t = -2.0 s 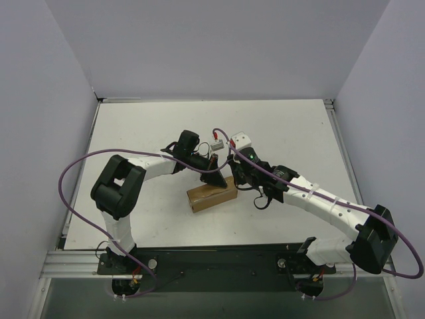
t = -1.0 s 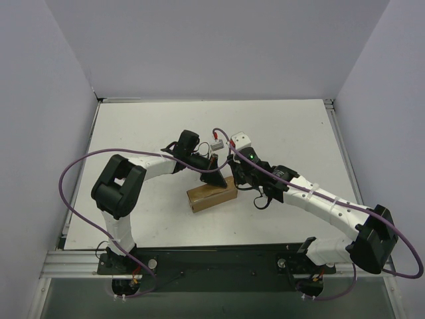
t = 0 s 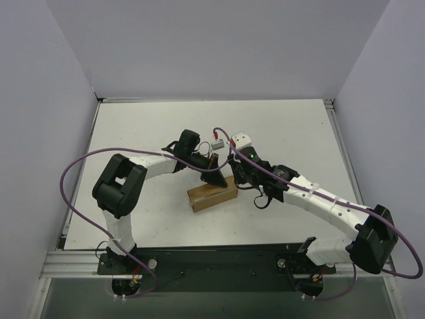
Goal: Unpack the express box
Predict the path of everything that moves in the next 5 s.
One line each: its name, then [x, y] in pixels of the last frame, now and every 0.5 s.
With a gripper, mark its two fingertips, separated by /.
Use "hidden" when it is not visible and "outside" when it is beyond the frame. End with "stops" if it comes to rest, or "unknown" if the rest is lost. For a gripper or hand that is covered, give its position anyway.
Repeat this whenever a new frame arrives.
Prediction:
brown cardboard box: [212, 194] [212, 194] [212, 194] [212, 194] [213, 189] [210, 185] [207, 189] [210, 196] [210, 194] stops
robot's left gripper: [226, 186]/[226, 186] [226, 186]/[226, 186] [226, 186]/[226, 186] [226, 186]/[226, 186] [226, 184]/[226, 184] [228, 182]/[228, 182] [216, 180]/[216, 180] [220, 182]/[220, 182] [222, 182]/[222, 182] stops
robot's right gripper: [234, 172]/[237, 171] [235, 171]/[237, 170] [234, 172]/[237, 171] [234, 173]/[236, 172] [236, 173]/[238, 172] [236, 173]/[239, 172] [221, 165]/[223, 164] [219, 164]/[221, 163] [224, 166]/[226, 165] [229, 168]/[231, 166] [229, 168]/[231, 166]

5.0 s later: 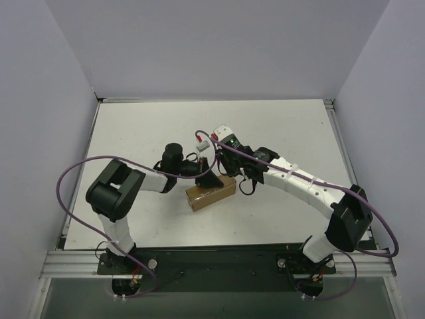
robot's right gripper: [229, 168]/[231, 166] [231, 167]/[233, 166] [235, 167]/[237, 166] [234, 164]/[236, 163] [232, 164]/[234, 163] [232, 165]/[234, 164] [232, 168]/[234, 167] [234, 172]/[236, 171] [234, 173]/[237, 172] [237, 174]/[239, 172] [273, 149]/[275, 147]

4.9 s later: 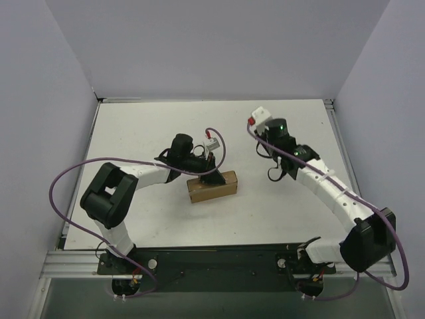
brown cardboard box: [212, 187] [211, 186] [211, 185] [211, 185] [211, 185] [211, 185] [211, 185] [211, 185] [196, 188] [188, 190] [188, 190]
robot's left gripper: [224, 181]/[225, 183] [212, 166]/[213, 169] [202, 165]/[205, 175] [182, 175]/[182, 175] [183, 180]/[183, 180] [195, 170]/[195, 170] [201, 185]/[201, 185] [191, 181]/[191, 181] [161, 175]/[161, 176] [162, 180]/[165, 181] [172, 185]/[176, 186]
robot's right gripper: [268, 139]/[271, 138] [277, 170]/[281, 159] [259, 169]/[274, 156] [238, 162]/[245, 154] [251, 160]/[251, 160] [237, 189]/[237, 189] [228, 176]/[228, 176] [219, 168]/[219, 168] [184, 174]/[184, 174] [194, 171]/[194, 171] [189, 181]/[189, 181]

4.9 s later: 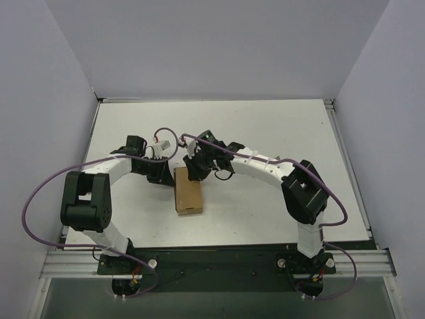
brown cardboard box: [188, 190] [188, 189] [187, 188] [187, 187] [190, 182] [194, 165] [201, 163] [202, 166] [202, 173] [205, 176] [208, 177]
small purple toy: hidden hidden hidden hidden hidden hidden [221, 172] hidden [222, 184] [222, 187] [222, 192]
robot's left gripper: [172, 185]/[176, 185] [170, 186]/[173, 186] [166, 188]/[171, 188] [164, 186]/[171, 184] [177, 185]/[177, 185] [180, 157]/[180, 157] [186, 154]/[186, 154] [182, 161]/[182, 161] [177, 169]/[178, 169] [185, 170]/[185, 170] [187, 170]/[187, 170]
robot's right gripper: [189, 180]/[189, 180] [195, 185]/[195, 185] [196, 184]/[196, 184] [197, 183]/[197, 183] [199, 180]/[199, 180] [204, 150]/[204, 150] [203, 164]/[203, 164] [224, 179]/[224, 179] [229, 178]/[229, 178] [222, 172]/[226, 160] [221, 190]/[223, 177]

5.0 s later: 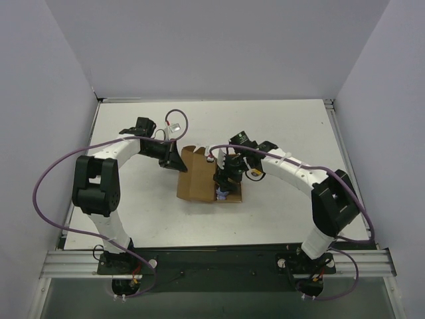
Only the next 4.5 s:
small purple toy: [222, 192] [222, 193] [222, 182] hidden hidden hidden hidden hidden [288, 182] [288, 182]
robot's left gripper: [187, 170]/[187, 170] [188, 170]/[188, 170] [186, 169]/[186, 169] [189, 164]/[190, 163] [190, 162]/[191, 159] [189, 165]/[193, 156] [188, 166]/[193, 157] [188, 166]/[193, 157] [182, 151]/[187, 145] [142, 116]/[154, 114]
robot's right gripper: [220, 191]/[222, 178] [215, 195]/[216, 188] [216, 180]/[217, 175] [239, 150]/[243, 145] [284, 168]/[288, 163] [284, 172]/[288, 167] [281, 178]/[286, 172] [274, 178]/[282, 169] [265, 164]/[282, 154] [277, 140]/[301, 133]

